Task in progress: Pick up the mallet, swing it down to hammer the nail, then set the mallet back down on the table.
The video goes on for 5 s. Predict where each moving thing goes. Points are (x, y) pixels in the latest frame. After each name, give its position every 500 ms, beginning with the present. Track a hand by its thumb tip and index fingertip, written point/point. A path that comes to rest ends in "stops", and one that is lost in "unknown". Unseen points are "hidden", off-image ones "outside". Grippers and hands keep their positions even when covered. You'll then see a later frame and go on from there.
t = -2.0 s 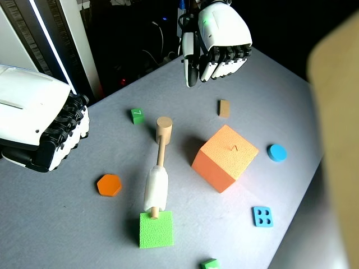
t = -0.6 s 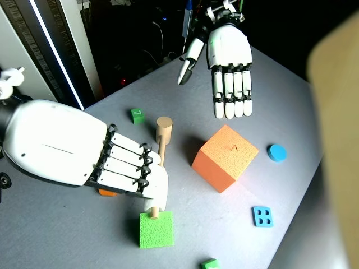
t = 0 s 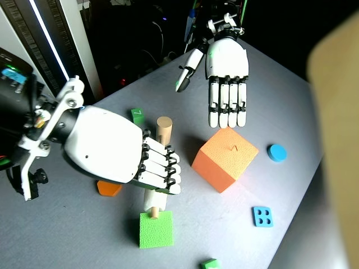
wooden mallet with white padded handle: (159, 169) (159, 169) (159, 169) (159, 169) (159, 169) (159, 169) (159, 169) (155, 175) (156, 179) (151, 176) (134, 173)
large green foam cube: (156, 229) (156, 229) (156, 229) (156, 229) (156, 229) (156, 229) (156, 229) (152, 238) (152, 244) stops
left robot hand: (137, 147)/(179, 159) (150, 157)/(186, 173) (153, 159)/(190, 174) (157, 162)/(193, 175) (159, 164)/(194, 176) (158, 165)/(190, 175) (158, 165)/(186, 174) (155, 168)/(174, 174) (156, 168)/(170, 173) (155, 163)/(167, 169) (146, 159)/(161, 168)
right robot hand: (178, 91)/(213, 127) (183, 96)/(219, 131) (182, 98)/(217, 133) (181, 99)/(215, 134) (180, 100)/(214, 136) stops

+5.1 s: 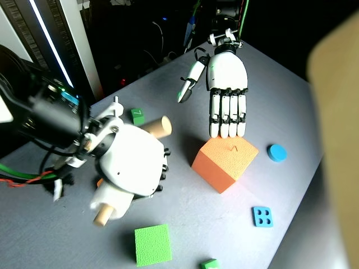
wooden mallet with white padded handle: (131, 173) (115, 211) (161, 192) (205, 171) (215, 170) (211, 178) (204, 183) (184, 184) (136, 183) (145, 167) (151, 157)
left robot hand: (144, 158)/(159, 168) (154, 193)/(182, 212) (196, 178)/(223, 194) (233, 161)/(257, 174) (242, 162)/(263, 173) (233, 169)/(253, 182) (225, 174)/(244, 188) (211, 171)/(236, 186) (168, 167)/(191, 181) (166, 158)/(185, 168) (164, 151)/(181, 160)
right robot hand: (179, 102)/(214, 137) (179, 102)/(214, 137) (179, 102)/(214, 137) (179, 102)/(214, 137) (179, 102)/(214, 137) (179, 102)/(214, 137) (179, 102)/(214, 137) (179, 102)/(214, 137) (181, 102)/(215, 137) (186, 102)/(222, 137) (193, 99)/(232, 134)

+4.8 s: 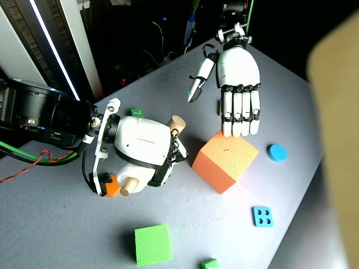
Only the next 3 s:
wooden mallet with white padded handle: (150, 157) (153, 156) (159, 157) (165, 170) (168, 177) stops
left robot hand: (165, 152)/(181, 160) (162, 149)/(182, 160) (160, 146)/(191, 167) (158, 142)/(194, 161) (142, 137)/(182, 153) (109, 134)/(146, 147) (93, 134)/(125, 146)
right robot hand: (190, 101)/(227, 136) (199, 95)/(240, 130) (199, 92)/(241, 128) (197, 92)/(238, 129) (195, 92)/(235, 129) (193, 92)/(228, 120) (190, 94)/(219, 107)

